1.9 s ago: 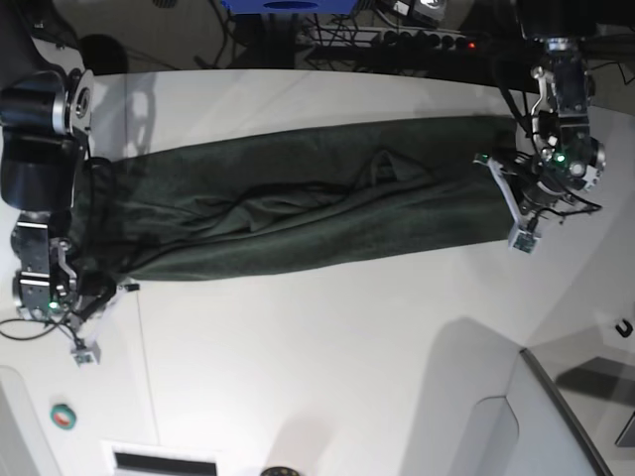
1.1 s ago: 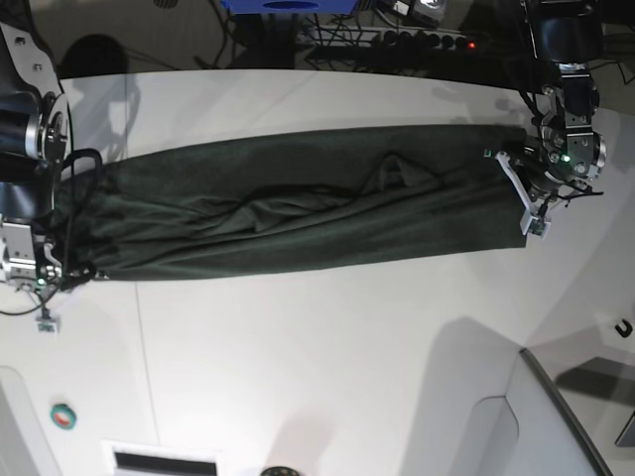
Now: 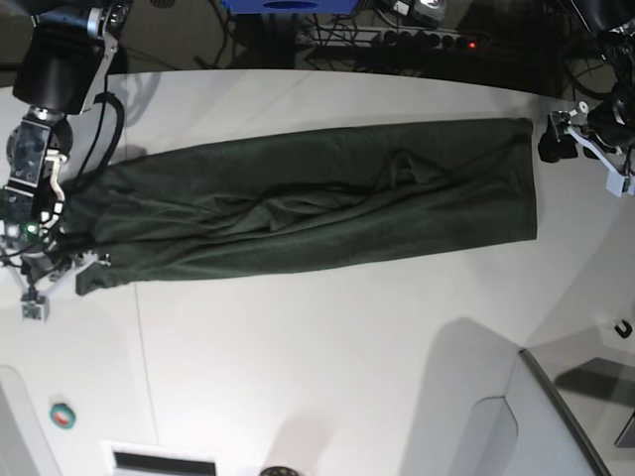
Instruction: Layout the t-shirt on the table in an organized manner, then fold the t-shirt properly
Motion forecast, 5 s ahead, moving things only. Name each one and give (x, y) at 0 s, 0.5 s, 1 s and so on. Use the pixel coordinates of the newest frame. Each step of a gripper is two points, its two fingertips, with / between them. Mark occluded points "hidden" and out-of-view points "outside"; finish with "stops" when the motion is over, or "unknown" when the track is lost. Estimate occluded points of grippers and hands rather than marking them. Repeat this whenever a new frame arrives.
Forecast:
dark green t-shirt: (304, 200) (308, 201) (313, 203) (319, 202) (318, 201) (303, 201) (294, 201) stops
robot's left gripper: (582, 157)/(543, 159) (543, 166)/(509, 174) (503, 175)/(500, 176) (549, 200)/(547, 200) (485, 226)/(482, 224) (399, 230)/(396, 229) (349, 224)/(346, 222) (350, 226)/(339, 219) (285, 219)/(261, 196) (470, 208)/(469, 208) (529, 173)/(528, 173)
robot's right gripper: (66, 284)/(65, 283) (72, 271)/(71, 271) (76, 271)/(75, 271) (73, 266)/(71, 266) (71, 269)/(70, 269) (71, 269)/(70, 269) (69, 269)/(68, 269) (68, 278)/(67, 277) (69, 277)/(68, 277) (198, 272)/(196, 273) (347, 203)/(317, 235)

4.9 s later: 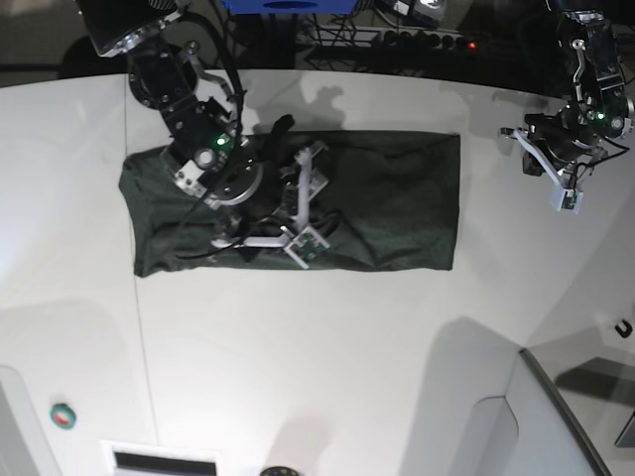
robot's left gripper: (529, 171)/(529, 171) (523, 169)/(523, 169) (521, 161)/(521, 161) (521, 161)/(521, 161) (583, 154)/(582, 154) (581, 151)/(580, 151) (555, 167)/(555, 167) (535, 200)/(534, 200) (487, 213)/(487, 213) (487, 214)/(487, 214) (445, 240)/(444, 240)
robot's right gripper: (331, 214)/(300, 243) (368, 212)/(340, 241) (342, 225)/(338, 230) (300, 268)/(295, 272) (358, 168)/(335, 186) (332, 170)/(310, 182) (187, 272)/(141, 271) (142, 227)/(118, 216) (154, 229)/(131, 218) (122, 231)/(98, 219) (174, 233)/(150, 222)

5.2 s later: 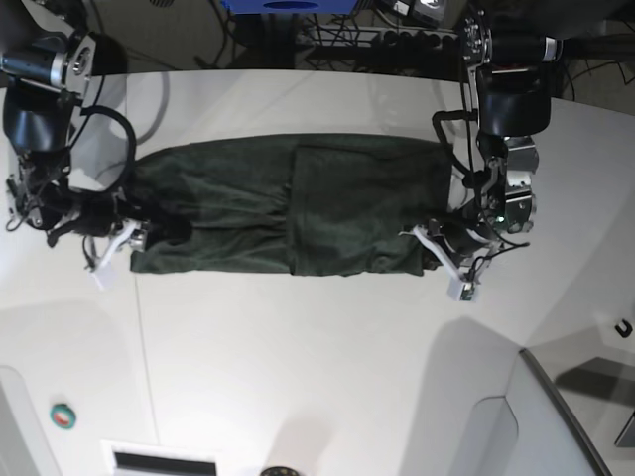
dark green t-shirt: (292, 205) (293, 206) (298, 206) (303, 206) (305, 204) (309, 202) stops
robot's left gripper: (423, 258)/(422, 258) (393, 275)/(393, 275) (465, 242)/(464, 242) (428, 239)/(428, 239) (401, 235)/(401, 235) (372, 234)/(371, 234) (364, 233)/(364, 233) (381, 225)/(380, 225) (420, 210)/(419, 210) (543, 175)/(543, 175) (542, 159)/(542, 159)
robot's right gripper: (190, 230)/(165, 221) (196, 224)/(177, 217) (189, 214)/(188, 214) (231, 229)/(229, 229) (283, 237)/(281, 237) (327, 239)/(325, 239) (361, 218)/(359, 219) (368, 226)/(366, 227) (369, 224)/(367, 224) (383, 217)/(356, 227) (329, 243)/(299, 251)

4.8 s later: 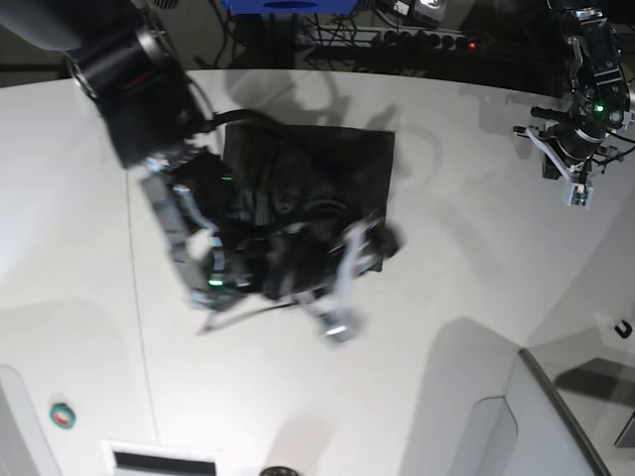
robot's left gripper: (549, 176)/(549, 175) (540, 166)/(539, 166) (541, 164)/(541, 164) (539, 158)/(539, 158) stops
robot's right gripper: (399, 242)/(376, 257) (299, 220)/(269, 228) (303, 213)/(274, 219) (335, 179)/(306, 188) (379, 166)/(351, 184) (349, 197)/(319, 208) (335, 183)/(333, 184) (407, 177)/(404, 179) (421, 188)/(398, 203) (358, 251)/(357, 251) (395, 254)/(394, 254)

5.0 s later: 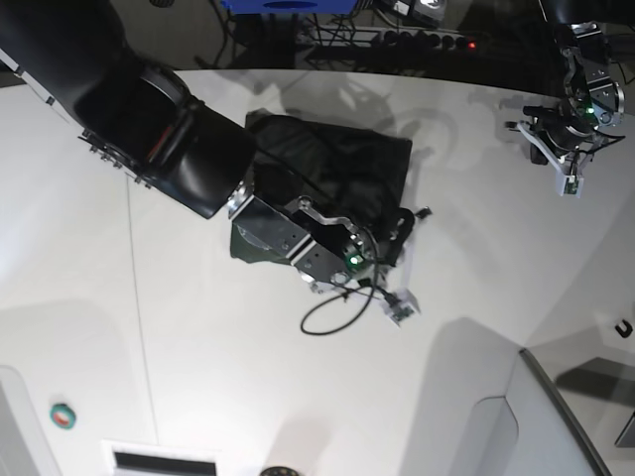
dark green t-shirt: (319, 195) (319, 194) (319, 191) (319, 191) (319, 191) (318, 191) (319, 191) (322, 188) (325, 195) (304, 190) (288, 185)
robot's left gripper: (537, 159)/(537, 159) (537, 159)/(537, 159) (537, 160)/(537, 160) (481, 174)/(481, 174) (453, 207)/(407, 189) (402, 207)/(360, 200) (380, 198)/(374, 197) (373, 215)/(369, 209) (339, 248)/(339, 241) (288, 240)/(289, 233) (283, 230)/(283, 222)
robot's right gripper: (395, 254)/(394, 254) (380, 230)/(379, 231) (389, 169)/(388, 170) (395, 230)/(393, 231) (183, 269)/(176, 270) (149, 248)/(142, 247) (87, 255)/(81, 253) (55, 245)/(50, 243) (59, 247)/(53, 244) (58, 245)/(52, 242) (57, 233)/(51, 230)

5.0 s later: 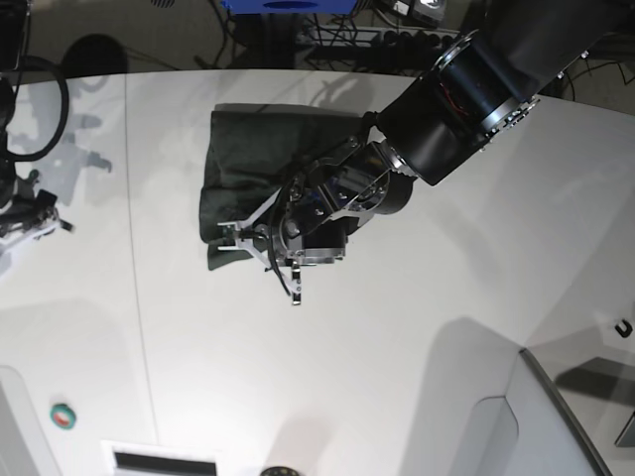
robot's left gripper: (283, 230)/(283, 222) (283, 232)/(283, 225) (290, 241)/(290, 233) (283, 290)/(284, 242) (273, 321)/(275, 270) (409, 298)/(409, 298) (420, 105)/(420, 105) outside outside (392, 5)/(392, 5) (391, 2)/(391, 2)
robot's right gripper: (57, 233)/(51, 230) (57, 235)/(51, 232) (56, 241)/(50, 238) (56, 245)/(50, 242) (56, 247)/(51, 245) (52, 241)/(46, 239) (55, 158)/(48, 159) (89, 21)/(82, 21) outside outside outside/(158, 1)

